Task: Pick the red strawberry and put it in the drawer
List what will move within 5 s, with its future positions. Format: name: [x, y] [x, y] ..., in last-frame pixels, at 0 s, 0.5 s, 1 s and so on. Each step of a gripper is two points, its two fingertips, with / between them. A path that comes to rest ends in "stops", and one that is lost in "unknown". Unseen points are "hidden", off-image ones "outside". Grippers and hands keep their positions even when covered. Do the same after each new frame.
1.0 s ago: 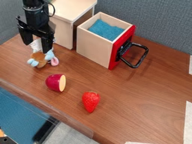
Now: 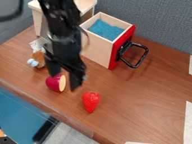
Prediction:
red strawberry: [91, 101] [91, 101] [91, 101] [93, 104] [88, 113] [87, 114] [87, 115] [87, 114] [86, 114] [86, 111] [86, 99]
black robot gripper: [54, 76]/[73, 90] [65, 93]/[85, 107] [76, 97]/[98, 109] [85, 99]/[104, 110] [90, 104]/[100, 112] [86, 91]/[100, 97] [74, 92]/[92, 106] [69, 103]/[84, 120] [73, 106]/[88, 123] [77, 107]/[92, 124] [77, 98]/[93, 112]

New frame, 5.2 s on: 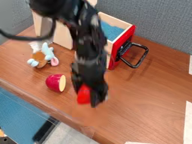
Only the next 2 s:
red strawberry: [85, 94] [108, 54] [129, 20] [116, 16] [109, 23]
black robot gripper: [78, 94]/[94, 107] [99, 56]/[117, 63] [119, 23]/[137, 28] [108, 20]/[124, 24] [101, 26]/[117, 30]

